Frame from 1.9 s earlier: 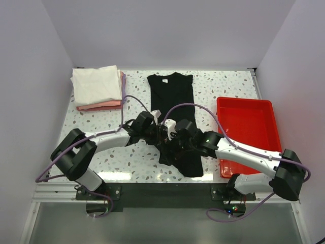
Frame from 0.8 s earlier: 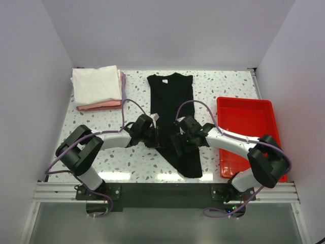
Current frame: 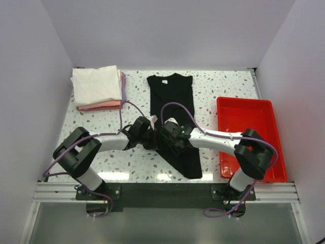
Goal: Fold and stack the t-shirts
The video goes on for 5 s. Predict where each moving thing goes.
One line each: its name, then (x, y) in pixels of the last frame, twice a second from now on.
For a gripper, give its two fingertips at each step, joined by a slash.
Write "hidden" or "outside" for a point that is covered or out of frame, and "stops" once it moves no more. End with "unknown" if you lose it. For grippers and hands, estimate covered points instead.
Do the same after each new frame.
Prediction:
black t-shirt: (174, 123) (174, 123) (174, 124) (173, 124) (173, 125) (173, 125) (173, 125) (173, 125) (172, 126) (170, 127) (166, 131)
robot's left gripper: (162, 148)/(163, 148) (162, 148)/(162, 148) (161, 149)/(161, 149) (160, 149)/(160, 149) (160, 149)/(160, 149) (158, 149)/(158, 149) (158, 149)/(158, 149) (158, 149)/(158, 149) (157, 150)/(157, 150) (155, 151)/(155, 151) (143, 154)/(146, 153)
robot's right gripper: (179, 151)/(188, 144) (182, 145)/(182, 145) (180, 150)/(180, 150) (177, 153)/(177, 153) (184, 157)/(185, 156) (178, 148)/(183, 146) (174, 152)/(179, 148) (179, 149)/(180, 149) (177, 148)/(177, 148) (176, 161)/(176, 160) (166, 170)/(179, 163)

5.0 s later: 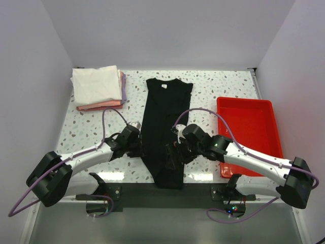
robot's left gripper: (142, 154)/(145, 154) (151, 149)/(159, 149) (163, 160)/(172, 163) (144, 176)/(152, 179) (144, 168)/(154, 170) (164, 168)/(170, 171) (161, 167)/(166, 169) (152, 173)/(152, 173) (133, 186)/(133, 186) (121, 186)/(137, 193) (130, 150)/(147, 146)
robot's right gripper: (166, 167)/(179, 160) (168, 153)/(183, 151) (162, 148)/(177, 148) (162, 148)/(177, 147) (163, 148)/(178, 147) (163, 148)/(178, 147) (163, 148)/(178, 147) (163, 148)/(178, 147) (163, 148)/(178, 146) (162, 148)/(177, 146) (150, 156)/(158, 147)

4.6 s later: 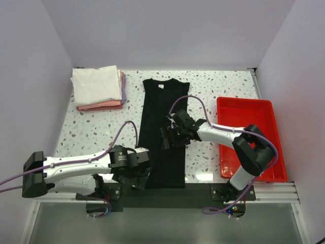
black t-shirt: (162, 135) (162, 135) (162, 135) (162, 134) (162, 134) (163, 134) (164, 132) (165, 129) (165, 127) (166, 124) (167, 124)
robot's left gripper: (123, 182)/(141, 189) (132, 141)/(148, 137) (148, 132)/(161, 127) (152, 131)/(164, 128) (153, 131)/(164, 128) (153, 130)/(165, 127) (154, 129)/(166, 126) (155, 125)/(167, 123) (155, 124)/(167, 121) (155, 120)/(168, 117) (137, 134)/(152, 132)
robot's right gripper: (162, 149)/(176, 146) (147, 165)/(153, 154) (143, 176)/(147, 162) (140, 178)/(144, 162) (137, 179)/(142, 164) (143, 194)/(145, 179) (151, 198)/(153, 182) (156, 166)/(168, 154) (168, 141)/(183, 137) (171, 131)/(185, 129) (174, 130)/(189, 126)

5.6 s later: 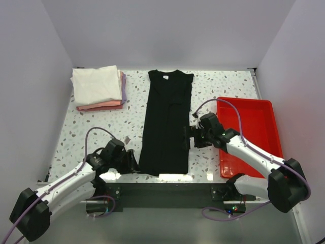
black t-shirt: (167, 124) (167, 124) (167, 124) (167, 127) (168, 125) (169, 115) (170, 108) stops
robot's left gripper: (135, 171)/(140, 170) (140, 171)/(141, 171) (140, 172)/(140, 171) (140, 174)/(140, 174) (144, 165)/(144, 165) (155, 123)/(155, 123) (156, 107)/(156, 107) (153, 104)/(153, 104) (153, 101)/(153, 101) (150, 104)/(157, 101) (143, 108)/(155, 103)
robot's right gripper: (181, 146)/(196, 144) (180, 154)/(194, 152) (181, 170)/(191, 170) (186, 176)/(186, 176) (185, 167)/(185, 167) (185, 135)/(185, 135) (186, 115)/(186, 115) (186, 109)/(186, 109) (187, 108)/(187, 108) (185, 105)/(190, 106) (178, 105)/(192, 108)

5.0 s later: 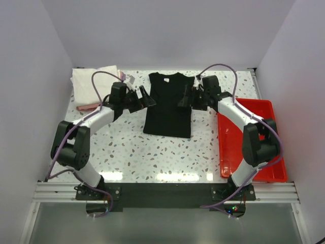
black t-shirt: (170, 105) (170, 105) (170, 105) (170, 105) (170, 106) (169, 107) (169, 108) (165, 116) (161, 130) stops
robot's left gripper: (143, 108)/(155, 103) (135, 124)/(147, 119) (133, 129)/(146, 124) (140, 132)/(148, 130) (149, 132)/(149, 132) (147, 133)/(147, 133) (146, 134)/(146, 134) (140, 137)/(140, 137) (128, 136)/(128, 136) (128, 131)/(128, 131) (134, 118)/(134, 118)
robot's right gripper: (178, 105)/(192, 108) (169, 109)/(183, 111) (170, 99)/(185, 101) (180, 108)/(195, 111) (180, 126)/(195, 128) (182, 135)/(194, 136) (186, 141)/(189, 141) (185, 150)/(185, 150) (182, 159)/(182, 159) (180, 158)/(180, 158) (184, 142)/(184, 142)

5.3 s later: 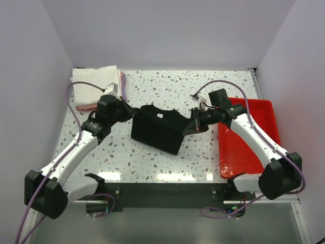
black t-shirt: (159, 129) (160, 126) (161, 124) (162, 123) (162, 123) (161, 124) (158, 128) (157, 131) stops
robot's left gripper: (135, 110)/(135, 110) (141, 102)/(141, 102) (148, 99)/(148, 98) (146, 97)/(155, 95) (147, 105)/(161, 102) (152, 116)/(164, 112) (148, 125)/(161, 122) (138, 133)/(152, 130) (123, 134)/(138, 128) (128, 132)/(140, 128) (138, 127)/(140, 127)
robot's right gripper: (184, 133)/(184, 133) (188, 123)/(188, 124) (190, 119)/(190, 119) (184, 110)/(196, 114) (169, 120)/(181, 121) (159, 135)/(170, 136) (162, 141)/(173, 142) (168, 144)/(178, 141) (185, 123)/(201, 120) (187, 129)/(204, 125) (188, 132)/(204, 128)

